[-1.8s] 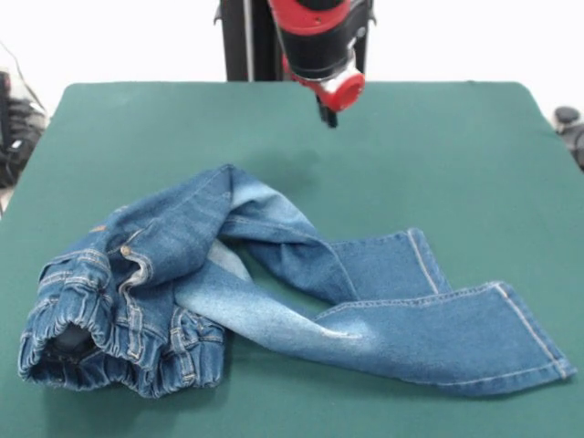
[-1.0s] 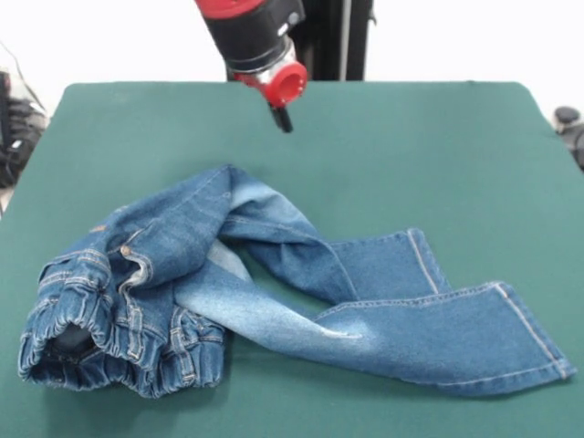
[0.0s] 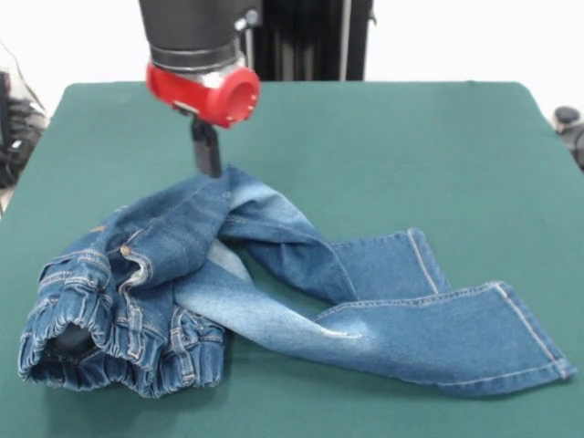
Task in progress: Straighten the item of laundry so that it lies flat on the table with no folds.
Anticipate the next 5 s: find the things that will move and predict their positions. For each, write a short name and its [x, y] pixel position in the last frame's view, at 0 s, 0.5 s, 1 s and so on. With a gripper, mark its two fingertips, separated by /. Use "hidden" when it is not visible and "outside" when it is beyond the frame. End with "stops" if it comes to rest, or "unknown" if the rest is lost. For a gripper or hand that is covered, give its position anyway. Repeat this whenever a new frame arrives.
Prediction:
blue jeans: [266, 304] [266, 304] [266, 304] [266, 304] [266, 304] [265, 304] [265, 304] [262, 303] [259, 302] [255, 300] [251, 298]
gripper: [203, 171]/[203, 171] [133, 167]/[133, 167] [84, 171]/[50, 156] [78, 199]/[39, 183] [113, 252]/[77, 236] [163, 311]/[130, 294] [174, 324]/[139, 307] [159, 320]/[121, 303] [127, 310]/[88, 291] [113, 306]/[74, 287] [94, 289]/[56, 269]

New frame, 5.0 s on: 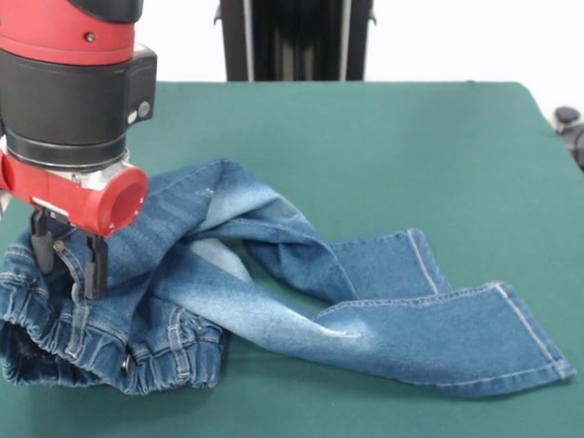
blue jeans: [251, 298] [250, 298] [252, 300] [258, 303] [261, 304] [259, 304] [254, 302] [246, 296] [241, 286] [245, 280] [253, 275]
gripper: [96, 291]/[58, 272] [90, 287]/[53, 268] [97, 299]/[63, 280] [137, 318]/[105, 301] [127, 313]/[124, 311] [125, 301]/[125, 301] [106, 296]/[106, 296] [74, 271]/[74, 271] [51, 218]/[51, 218] [70, 200]/[70, 200] [92, 184]/[92, 184]

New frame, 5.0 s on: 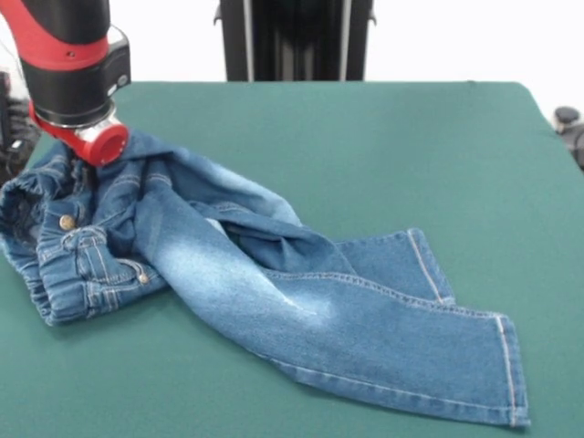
blue jeans: [253, 275] [265, 267] [277, 259] [284, 254] [285, 254] [290, 248] [298, 240] stops
gripper: [84, 190]/[84, 190] [109, 175]/[109, 175] [161, 135]/[161, 135] [196, 116]/[196, 116] [198, 113]/[198, 113] [204, 106]/[204, 106] [216, 77]/[216, 77] [234, 66]/[229, 60] [246, 71]/[229, 53] [230, 95]/[212, 76] [207, 122]/[187, 103]

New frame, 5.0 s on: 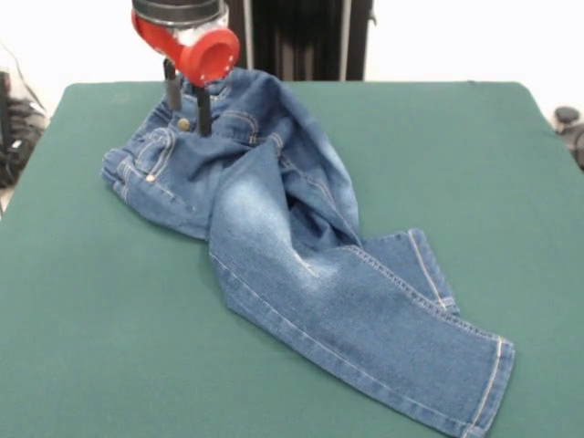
gripper: [204, 135]/[183, 115] [205, 175]/[186, 154] [204, 196]/[186, 175] [191, 195]/[172, 174] [164, 188]/[145, 166] [159, 199]/[140, 177] [158, 204]/[139, 182] [168, 183]/[149, 160] [168, 143]/[149, 119] [162, 130]/[143, 105] [160, 135]/[141, 111]

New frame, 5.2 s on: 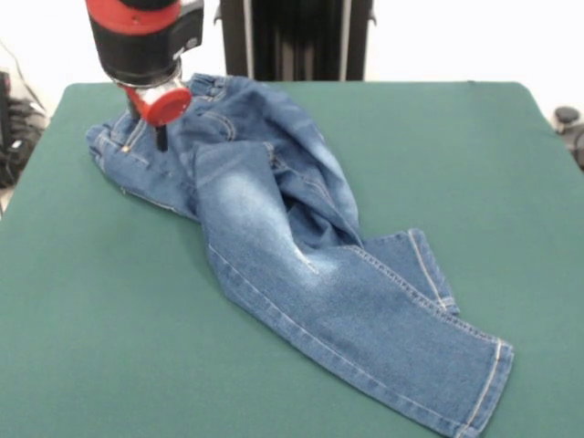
blue jeans: [293, 239] [293, 239] [293, 239] [293, 239] [293, 239] [293, 240] [292, 243] [291, 246] [290, 246] [289, 234] [294, 207]
gripper: [161, 145]/[144, 122] [188, 156]/[170, 134] [233, 176]/[213, 154] [305, 210]/[286, 187] [356, 251]/[341, 225] [342, 291]/[331, 264] [340, 318]/[330, 288] [337, 331]/[330, 309] [333, 311]/[333, 311] [328, 291]/[328, 291] [334, 214]/[334, 214]

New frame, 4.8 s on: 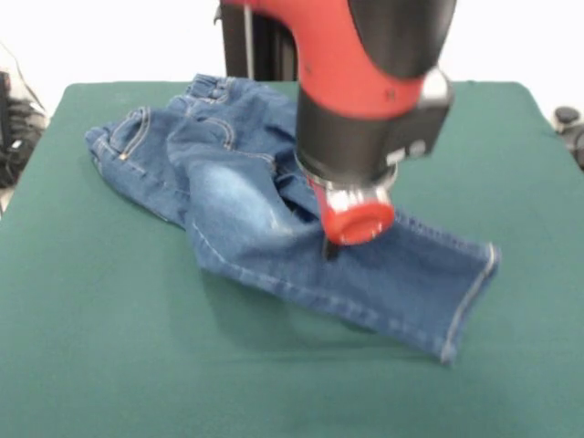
blue jeans: [287, 217] [300, 196] [294, 204] [271, 238] [254, 266] [250, 273] stops
gripper: [325, 253]/[325, 253] [347, 194]/[347, 194] [337, 202]/[337, 202] [283, 271]/[283, 271] [274, 356]/[268, 345] [303, 388]/[287, 358] [339, 337]/[322, 305] [409, 322]/[385, 290] [438, 339]/[412, 305] [411, 310]/[391, 275] [373, 286]/[357, 251]

